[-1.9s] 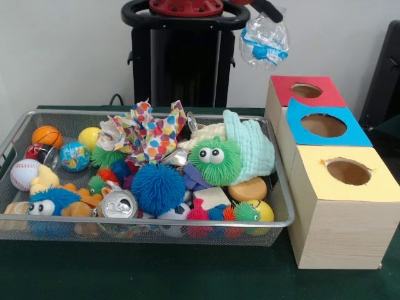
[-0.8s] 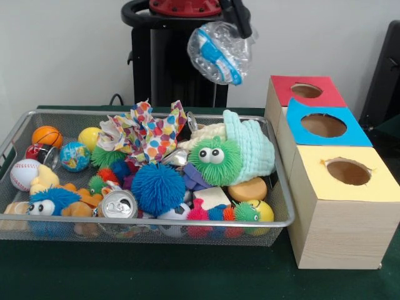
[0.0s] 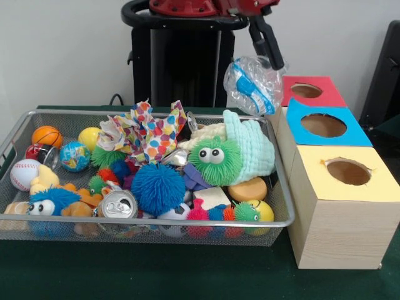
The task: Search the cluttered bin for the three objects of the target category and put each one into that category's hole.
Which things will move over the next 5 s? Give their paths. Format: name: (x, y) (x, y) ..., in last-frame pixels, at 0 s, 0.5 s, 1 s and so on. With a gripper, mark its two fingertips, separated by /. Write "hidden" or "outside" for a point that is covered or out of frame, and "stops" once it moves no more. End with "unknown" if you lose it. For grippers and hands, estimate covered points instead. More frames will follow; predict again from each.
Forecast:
crushed clear plastic bottle with blue label: (253, 85) (261, 107) (307, 108) (332, 115) (313, 129) (303, 121) (303, 111) (321, 113) (343, 107) (357, 102) (354, 104)
gripper: (272, 66)/(266, 66) (278, 90)/(273, 88) (326, 90)/(320, 89) (350, 97)/(343, 96) (327, 113)/(322, 111) (316, 105)/(312, 102) (315, 96)/(312, 93) (323, 99)/(320, 96) (357, 97)/(353, 95) (367, 100)/(363, 98) (363, 101)/(358, 99)

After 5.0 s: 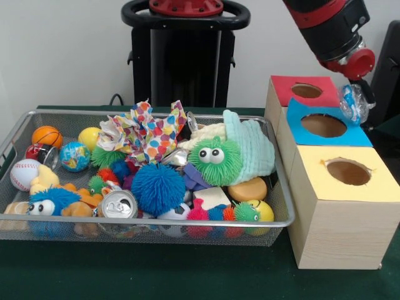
crushed clear plastic bottle with blue label: (354, 104) (317, 103) (300, 99) (306, 108) (313, 114) (314, 114) (316, 115) (323, 118) stops
gripper: (363, 101)/(358, 99) (328, 99)/(323, 97) (310, 89)/(306, 87) (321, 106)/(317, 103) (326, 110)/(322, 108) (326, 110)/(322, 108) (328, 112)/(325, 110) (336, 117)/(332, 115) (336, 117)/(332, 115) (336, 117)/(332, 115) (338, 123)/(326, 116)

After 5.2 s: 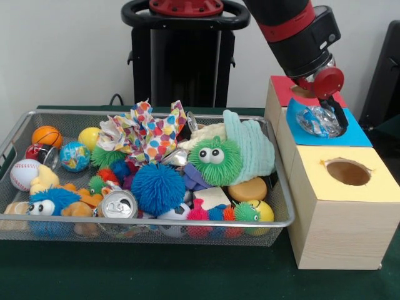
gripper: (338, 123)/(326, 116) (330, 97)/(313, 91) (318, 76)/(300, 72) (269, 98)/(252, 91) (219, 87)/(203, 76) (224, 39)/(206, 29) (243, 31)/(218, 23) (284, 66)/(251, 59) (349, 71)/(313, 67) (357, 60)/(322, 57) (335, 66)/(303, 62)

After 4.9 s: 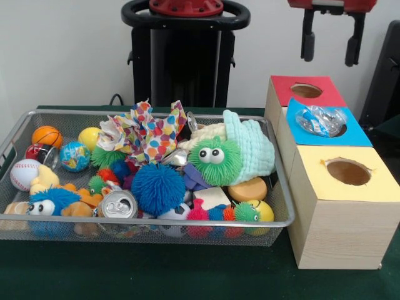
gripper: (341, 62)/(308, 59) (308, 73)/(308, 73) (309, 77)/(309, 77) (321, 80)/(321, 80) (311, 99)/(311, 99) (300, 119)/(300, 119) (302, 119)/(302, 119) (303, 113)/(303, 113) (306, 120)/(306, 120) (309, 128)/(309, 128) (310, 123)/(310, 123)

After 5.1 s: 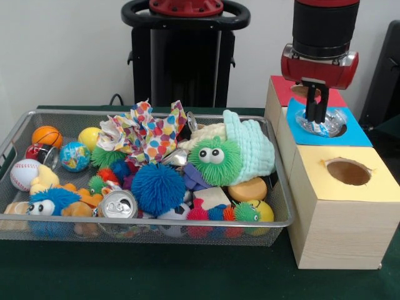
gripper: (310, 122)/(310, 122) (311, 120)/(311, 120) (309, 121)/(309, 121) (309, 117)/(309, 117) (310, 118)/(310, 118) (311, 121)/(311, 121) (312, 123)/(312, 123) (313, 125)/(313, 125) (315, 131)/(315, 131) (316, 138)/(316, 138) (319, 157)/(319, 157)

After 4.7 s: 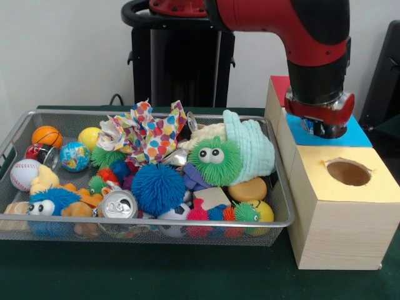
gripper: (318, 149)/(318, 149) (319, 157)/(319, 157) (320, 156)/(320, 156) (323, 143)/(323, 143) (320, 135)/(320, 135) (322, 127)/(322, 127) (322, 83)/(322, 83) (308, 82)/(308, 82) (294, 108)/(294, 108) (302, 94)/(302, 94) (312, 38)/(312, 38)

